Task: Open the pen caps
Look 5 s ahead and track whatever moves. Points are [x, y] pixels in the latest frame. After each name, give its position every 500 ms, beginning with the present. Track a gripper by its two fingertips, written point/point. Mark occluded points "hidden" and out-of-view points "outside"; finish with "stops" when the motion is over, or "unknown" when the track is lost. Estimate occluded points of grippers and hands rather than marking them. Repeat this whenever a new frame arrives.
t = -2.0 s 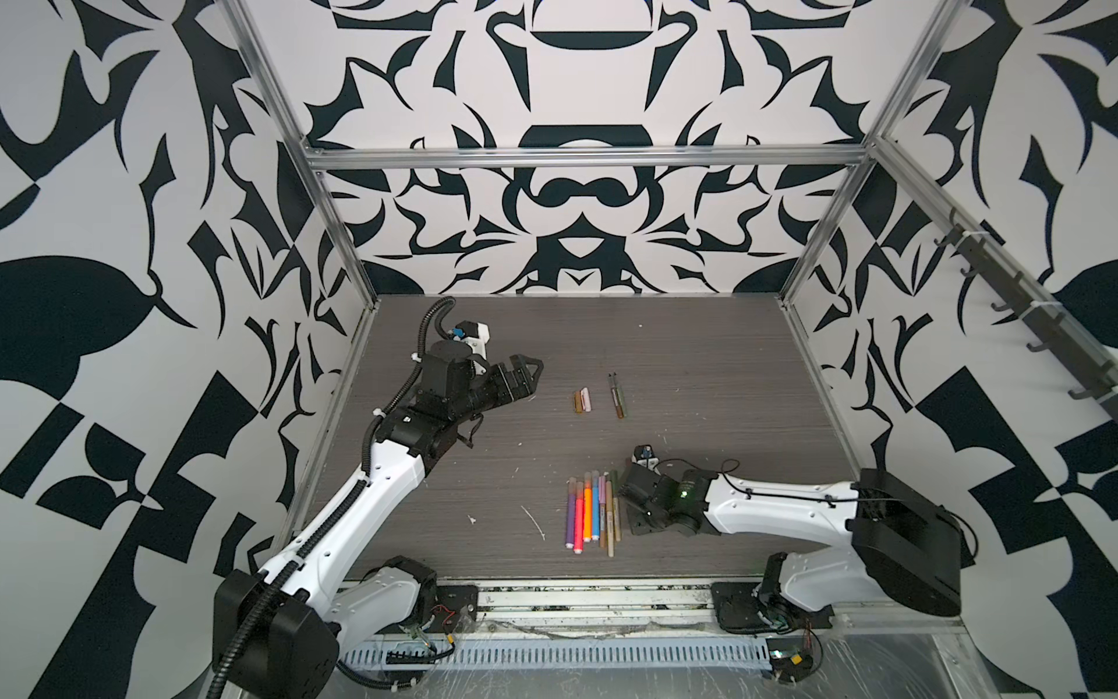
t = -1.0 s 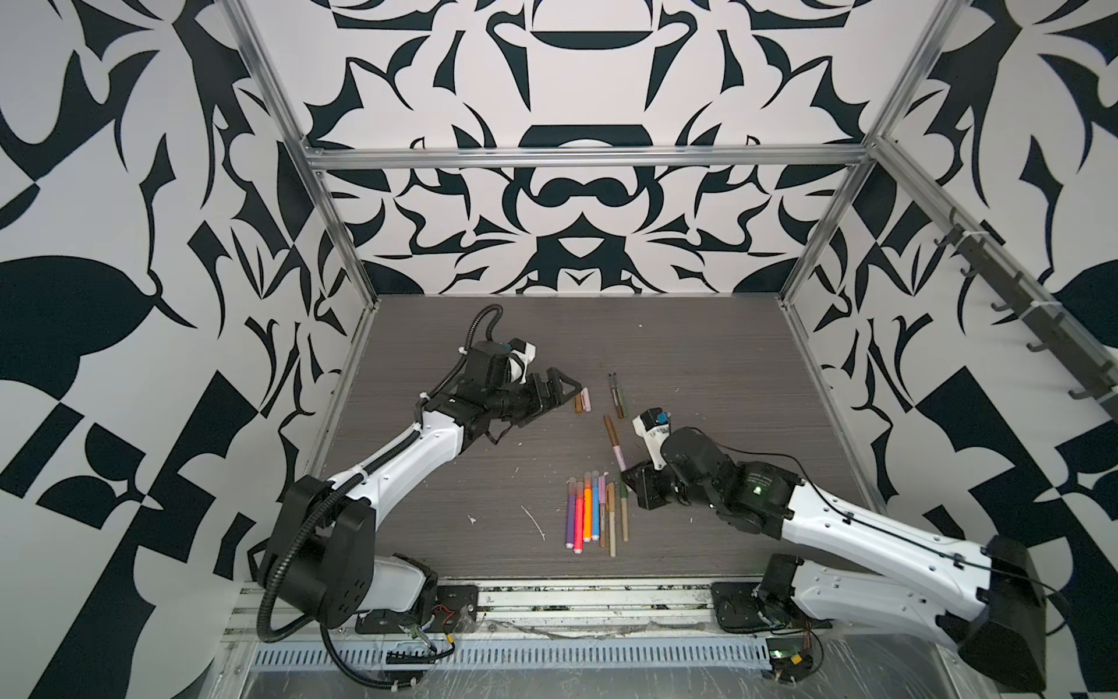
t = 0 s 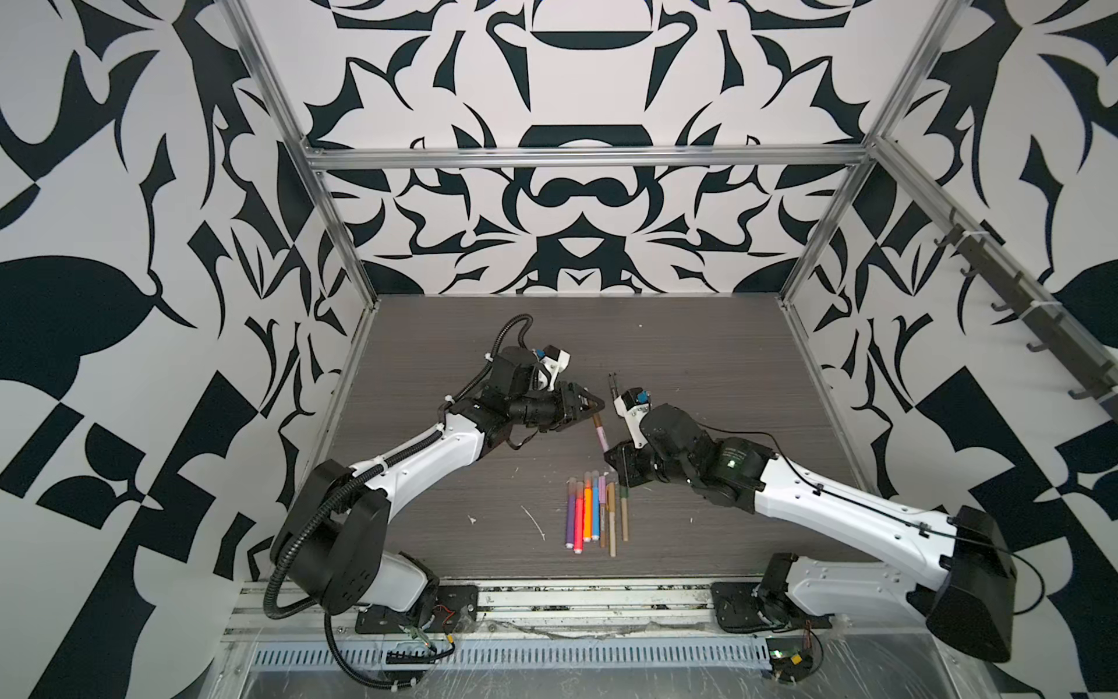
pink pen body: [606, 449] [608, 448] [609, 446] [609, 446] [603, 449] [611, 478] [638, 460] [645, 412] [643, 399] [637, 398] [630, 397]
brown pen cap: [597, 416] [600, 414] [603, 412] [604, 411] [599, 413] [576, 376] [566, 374] [569, 394] [571, 399] stops
robot's left gripper: [594, 411]/[604, 405] [599, 410]/[600, 409] [605, 407]/[607, 406] [608, 406]/[611, 405] [599, 411]/[602, 410] [581, 367]/[584, 366] [566, 369]/[570, 368] [568, 394]/[571, 393] [569, 395]/[573, 394] [566, 400]/[569, 399] [561, 400]/[571, 397]
robot's right gripper: [606, 457]/[608, 456] [603, 456]/[606, 455] [603, 445]/[617, 443] [602, 445]/[604, 445] [596, 455]/[598, 455] [598, 481]/[600, 481] [630, 475]/[632, 475] [639, 419]/[641, 419] [637, 407]/[640, 407] [629, 404]/[631, 404] [625, 399]/[633, 400]

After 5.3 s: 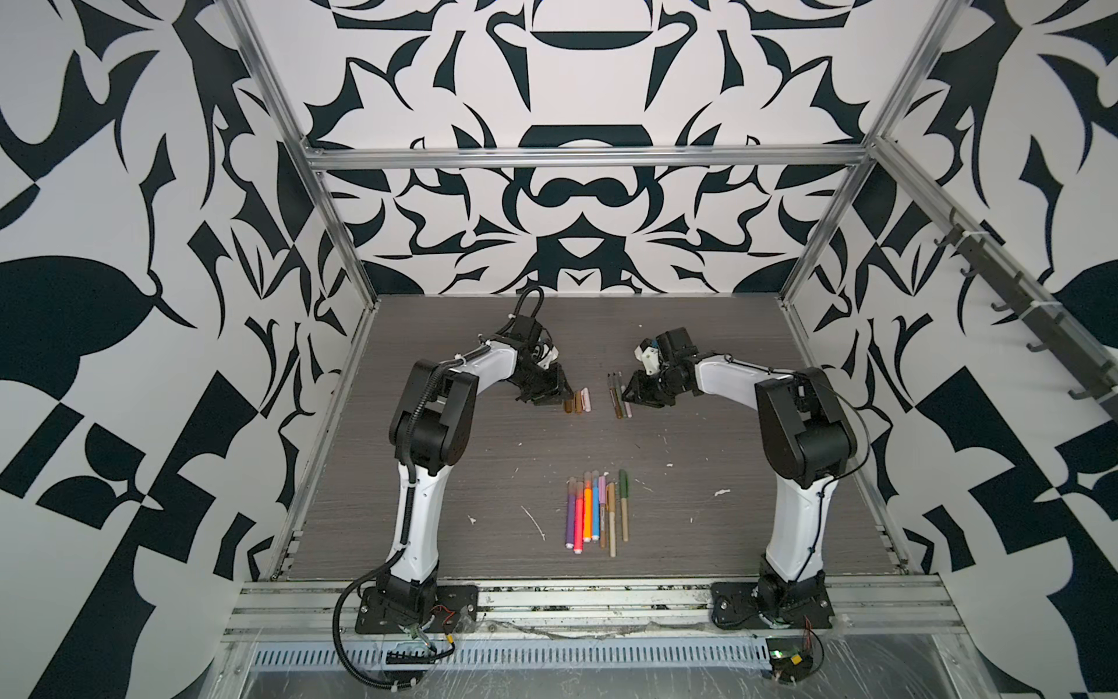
beige pen body: [624, 512] [624, 512] [624, 512] [624, 512] [624, 512] hidden hidden hidden hidden [648, 485] [646, 456]
green pen cap: [624, 484] [624, 484] [624, 484] [624, 484] [624, 484] hidden hidden hidden hidden [642, 453] [641, 426]
robot's left gripper: [561, 401]/[573, 396] [564, 398]/[575, 393] [566, 399]/[577, 394] [566, 400]/[577, 395] [555, 381]/[566, 376] [553, 384]/[564, 380] [537, 375]/[566, 364] [530, 373]/[556, 365] [540, 386]/[563, 377] [568, 408]/[586, 398] [608, 417]/[625, 409]
robot's right gripper: [623, 397]/[632, 399] [637, 400]/[649, 402] [655, 426]/[668, 428] [657, 428]/[670, 431] [634, 471]/[647, 470] [626, 520]/[641, 516] [623, 523]/[636, 520] [630, 523]/[639, 521] [631, 522]/[635, 522] [644, 486]/[647, 485] [644, 468]/[647, 469]

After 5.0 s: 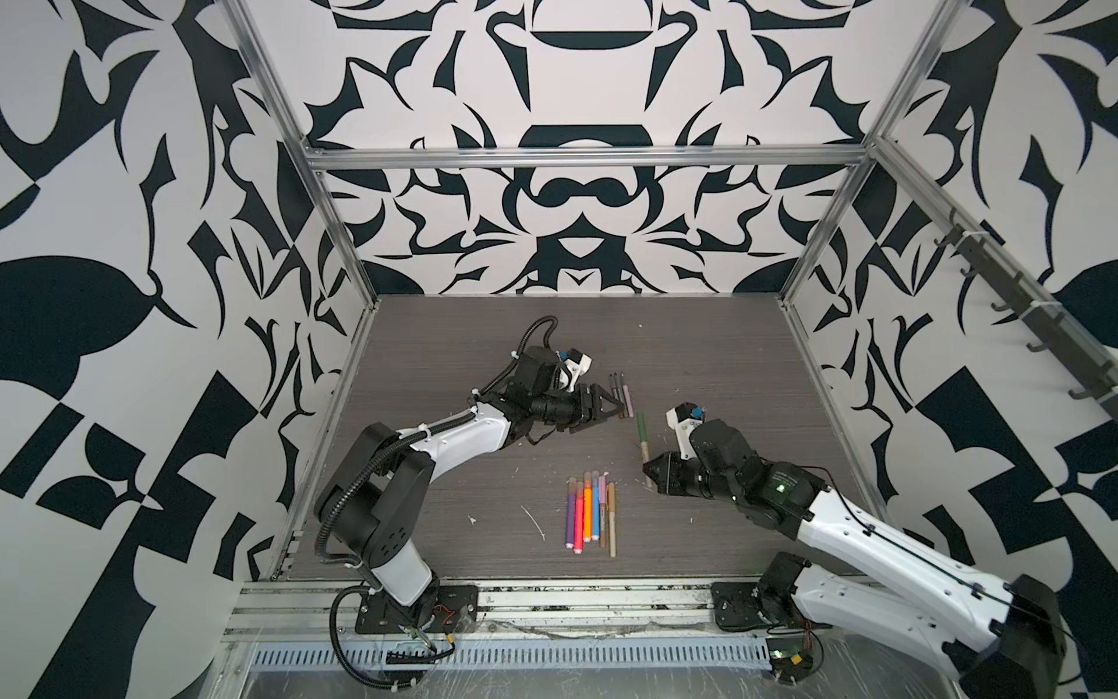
beige pen body: [646, 456] [634, 455] [632, 453] [635, 458] [642, 470] [648, 482] [660, 475] [664, 474] [664, 474] [663, 471] [658, 451]
green pen cap: [641, 426] [631, 428] [631, 424] [620, 415] [595, 394] [570, 374] [559, 414] [563, 404] stops
robot's left gripper: [608, 417]/[625, 409] [629, 431]/[638, 427] [634, 427]/[637, 426] [637, 425]/[639, 424] [625, 410]/[627, 408] [567, 374]/[569, 373] [557, 413]/[560, 412] [561, 405]/[564, 404] [560, 404]/[571, 400] [560, 404]/[571, 399] [531, 408]/[544, 404]
robot's right gripper: [644, 468]/[647, 469] [631, 467]/[634, 467] [630, 459]/[646, 460] [625, 458]/[635, 459] [620, 450]/[622, 450] [641, 487]/[643, 487] [653, 482]/[656, 482] [657, 479]/[659, 480] [657, 480]/[660, 481] [657, 482]/[660, 482] [654, 459]/[657, 459]

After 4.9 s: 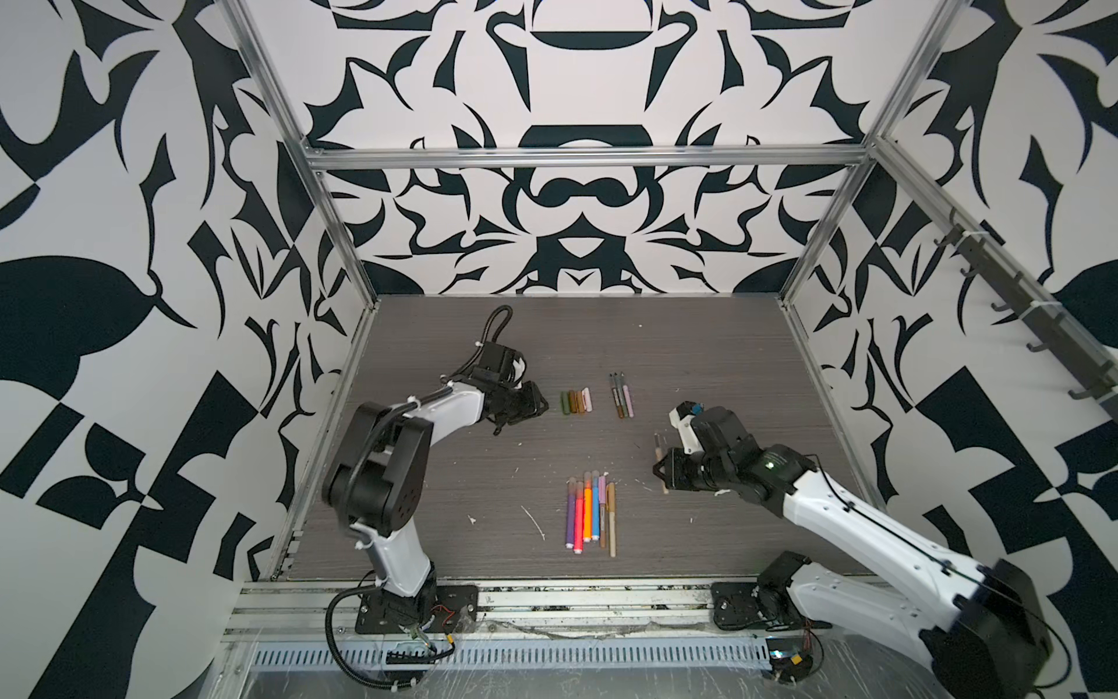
beige pen body: [660, 463] [649, 404] [645, 388] [643, 391] [633, 394] stops
robot's left gripper: [535, 411]/[548, 407] [523, 406]/[537, 403] [524, 402]/[536, 398] [528, 404]/[539, 401] [529, 404]/[540, 401] [530, 405]/[541, 402] [530, 405]/[541, 402] [530, 405]/[541, 402] [530, 403]/[541, 400] [521, 407]/[531, 404] [508, 434]/[519, 425]
robot's right gripper: [656, 469]/[658, 470] [640, 398]/[642, 398] [639, 395]/[641, 396] [638, 397]/[640, 398] [634, 397]/[641, 399] [634, 397]/[641, 399] [630, 398]/[637, 401] [625, 397]/[632, 400] [620, 393]/[635, 398] [642, 393]/[660, 394] [628, 508]/[646, 503]

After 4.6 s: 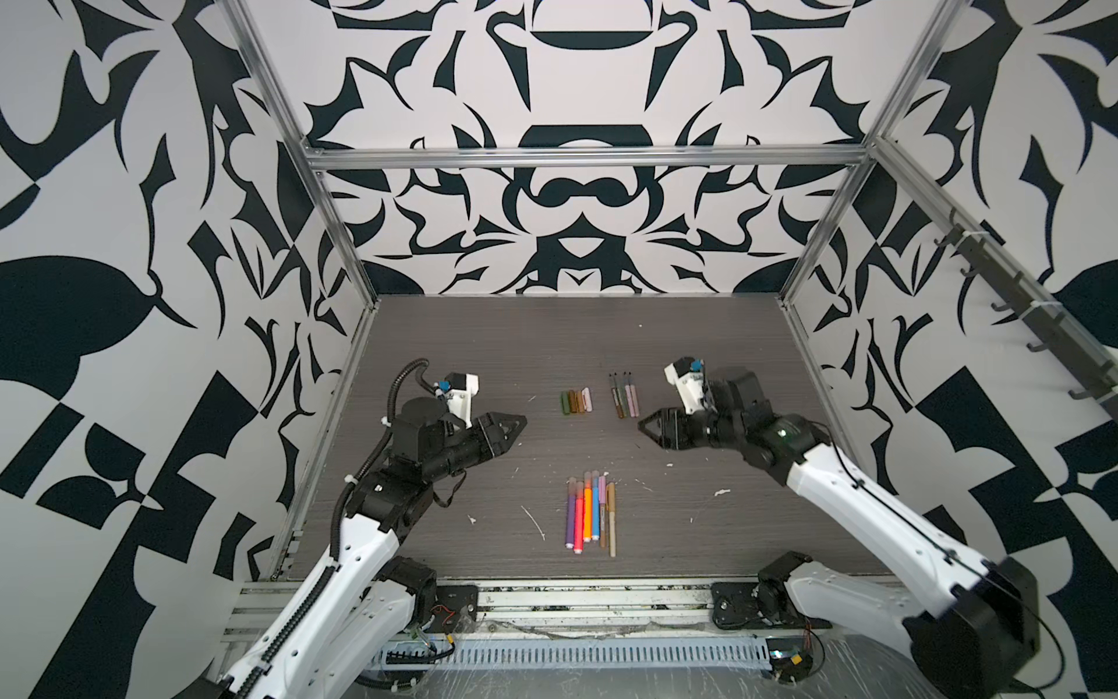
robot's left gripper: [517, 424]/[526, 420] [511, 427]/[526, 413] [545, 362]/[570, 346] [526, 410]/[547, 396] [532, 413]/[547, 404] [533, 417]/[548, 406] [536, 406]/[551, 396] [553, 369]/[570, 360] [556, 357]/[573, 353] [550, 354]/[568, 350] [539, 353]/[556, 346]
robot's right gripper: [640, 424]/[658, 423] [623, 513]/[641, 507] [607, 450]/[627, 445] [592, 501]/[609, 492] [608, 523]/[624, 517] [630, 510]/[646, 503] [635, 506]/[650, 499] [633, 509]/[648, 502] [621, 521]/[635, 517] [608, 534]/[622, 530] [623, 537]/[637, 534]

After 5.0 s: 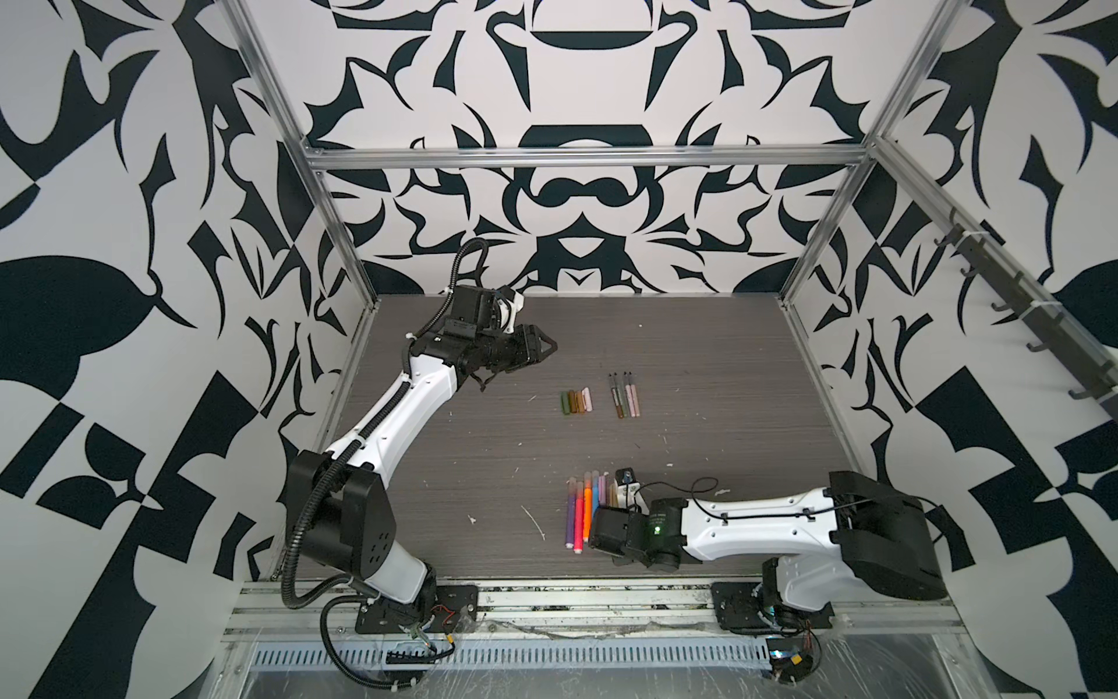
robot's right gripper: [621, 537]/[636, 534] [616, 536]/[631, 533] [616, 539]/[631, 536] [612, 535]/[627, 533] [619, 542]/[633, 539] [657, 513]/[657, 513] [632, 509]/[645, 508] [610, 534]/[622, 531] [607, 530]/[621, 527] [614, 525]/[627, 522] [611, 518]/[625, 516]

